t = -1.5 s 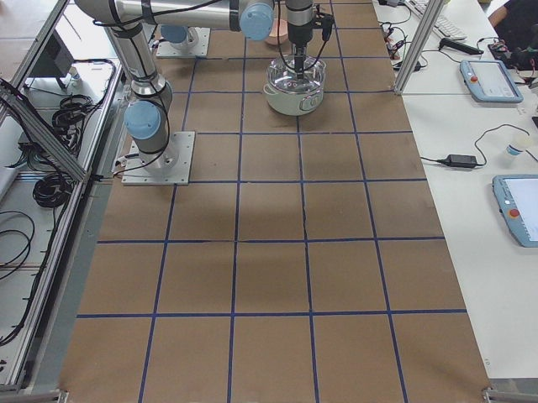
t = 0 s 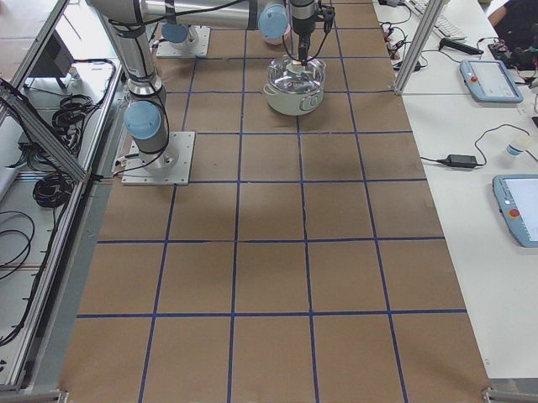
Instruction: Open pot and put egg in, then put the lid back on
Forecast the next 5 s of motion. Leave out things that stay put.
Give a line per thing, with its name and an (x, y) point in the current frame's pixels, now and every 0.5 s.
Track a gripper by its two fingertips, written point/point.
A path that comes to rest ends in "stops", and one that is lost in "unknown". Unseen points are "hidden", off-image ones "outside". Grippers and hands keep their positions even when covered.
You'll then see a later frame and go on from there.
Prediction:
glass pot lid: (297, 73) (297, 73) (297, 73) (297, 73) (297, 71) (297, 67) (297, 62) (297, 68) (297, 76) (296, 83) (293, 85)
robot's left gripper: outside outside (274, 3)/(274, 13) (274, 14)/(274, 25) (274, 19)/(273, 29) (273, 23)/(272, 33) (274, 24)/(272, 34) (273, 27)/(272, 36) (273, 30)/(272, 39) (272, 33)/(272, 41) (271, 37)/(271, 42)
robot's right gripper: (307, 47)/(304, 66) (306, 43)/(302, 60) (301, 51)/(299, 66) (300, 55)/(298, 70) (299, 60)/(298, 69) (300, 57)/(299, 65) (299, 48)/(298, 57) (301, 56)/(300, 65) (300, 62)/(299, 72) (302, 71)/(301, 81) (298, 72)/(298, 82)

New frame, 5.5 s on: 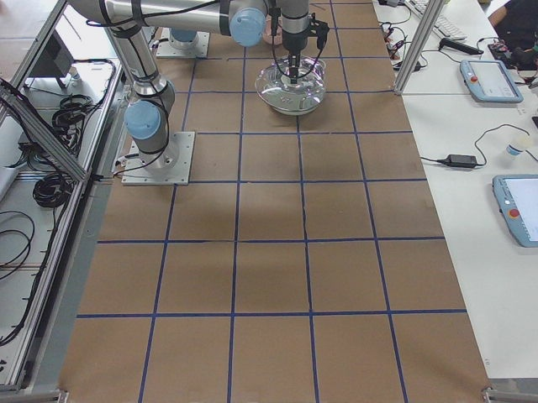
glass pot lid: (290, 85) (290, 85) (291, 85) (292, 85) (292, 86) (292, 86) (292, 86) (292, 86) (292, 86) (295, 74) (298, 60)
robot's left gripper: (271, 38)/(271, 42) (272, 36)/(272, 40) (275, 20)/(275, 24) (287, 6)/(287, 11) (298, 30)/(298, 35) (302, 48)/(302, 53) (300, 60)/(299, 67) (299, 63)/(298, 70) (300, 48)/(300, 60) (292, 6)/(294, 19) outside
robot's right gripper: (295, 73)/(294, 83) (296, 73)/(296, 83) (296, 73)/(296, 83) (296, 74)/(296, 84) (296, 74)/(296, 84) (296, 75)/(297, 85) (296, 75)/(296, 86) (296, 75)/(296, 85) (296, 74)/(297, 84) (298, 63)/(297, 72) (301, 46)/(301, 55)

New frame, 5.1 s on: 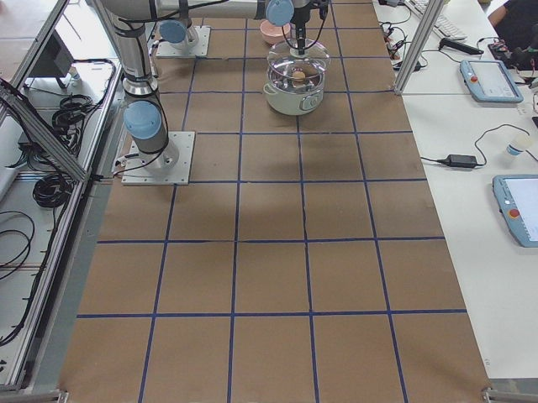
glass pot lid: (298, 58) (297, 60) (296, 63) (295, 67) (294, 71) stops
robot's right gripper: (301, 46)/(302, 54) (301, 46)/(301, 55) (299, 51)/(299, 59) (295, 57)/(296, 65) (295, 60)/(296, 68) stops

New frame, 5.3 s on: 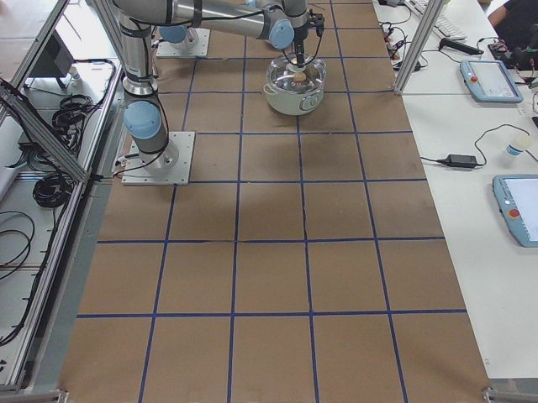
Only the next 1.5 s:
robot's right gripper: (300, 57)/(301, 67) (304, 52)/(306, 67) (315, 55)/(314, 72) (305, 57)/(302, 74)

